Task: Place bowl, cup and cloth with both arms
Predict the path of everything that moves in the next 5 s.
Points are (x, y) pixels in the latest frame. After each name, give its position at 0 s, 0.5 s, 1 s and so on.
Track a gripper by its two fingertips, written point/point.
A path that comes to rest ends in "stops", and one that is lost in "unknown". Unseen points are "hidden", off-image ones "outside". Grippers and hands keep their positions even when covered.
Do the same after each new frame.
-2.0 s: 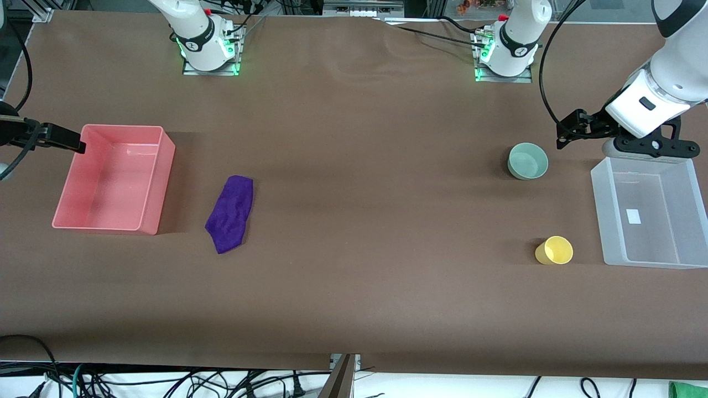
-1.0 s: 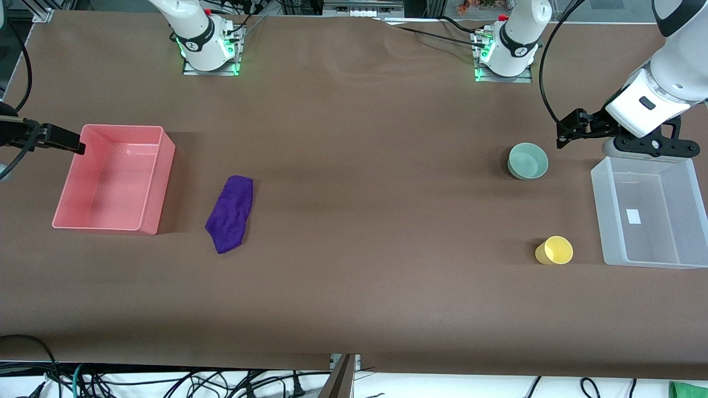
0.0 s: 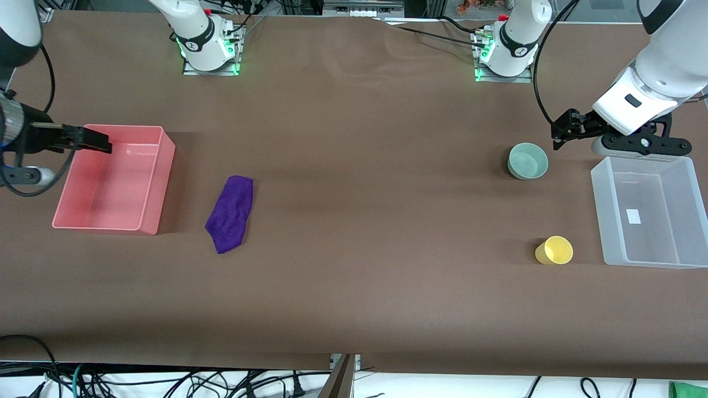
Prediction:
purple cloth: (230, 213) (230, 213) (230, 213) (230, 213) (230, 213) (230, 213) (209, 210) (156, 194) (117, 176) (100, 168) (119, 178)
green bowl: (528, 161) (528, 161) (528, 161) (528, 161) (528, 161) (528, 161) (523, 159) (547, 163) (608, 170) (645, 180) (641, 194)
robot's left gripper: (556, 146)/(601, 150) (558, 144)/(601, 148) (560, 151)/(598, 156) (537, 159)/(566, 169) (520, 154)/(542, 171) (521, 159)/(539, 181) (525, 168)/(530, 175) (539, 177)/(539, 178) (598, 184)/(598, 185) (668, 202)/(669, 203) (652, 213)/(655, 218)
robot's right gripper: (63, 148)/(107, 149) (114, 166)/(153, 164) (171, 196)/(204, 197) (212, 210)/(241, 211) (221, 202)/(248, 203) (230, 204)/(239, 204) (217, 203)/(221, 203) (124, 174)/(129, 173) (73, 150)/(78, 150) (99, 156)/(103, 156) (85, 164)/(103, 165)

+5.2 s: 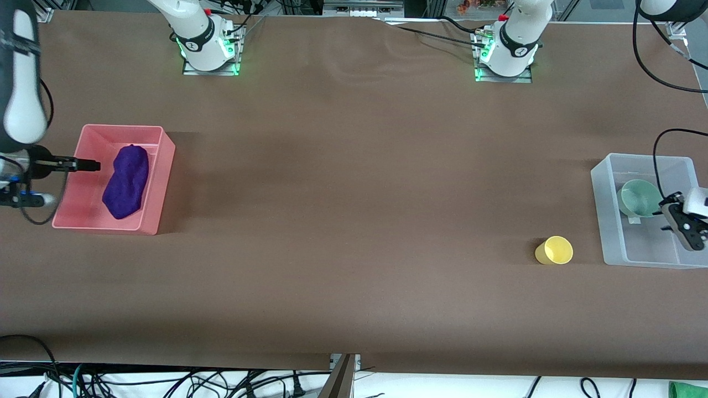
yellow cup: (554, 251) (554, 251) (554, 251) (559, 246) (571, 232) (597, 214) (658, 179) (651, 184) (651, 192) stops
robot's left gripper: (656, 214)/(664, 227) (650, 218)/(679, 246) (575, 234)/(602, 247) (554, 241)/(571, 243) (557, 244)/(558, 245) (610, 215)/(611, 215) (675, 180)/(676, 180) (665, 182)/(667, 182) (659, 183)/(682, 192) (646, 182)/(684, 202) (591, 165)/(632, 181)
robot's right gripper: (71, 165)/(98, 166) (77, 168)/(115, 161) (22, 157)/(70, 151) (46, 147)/(92, 147) (53, 147)/(99, 147) stops

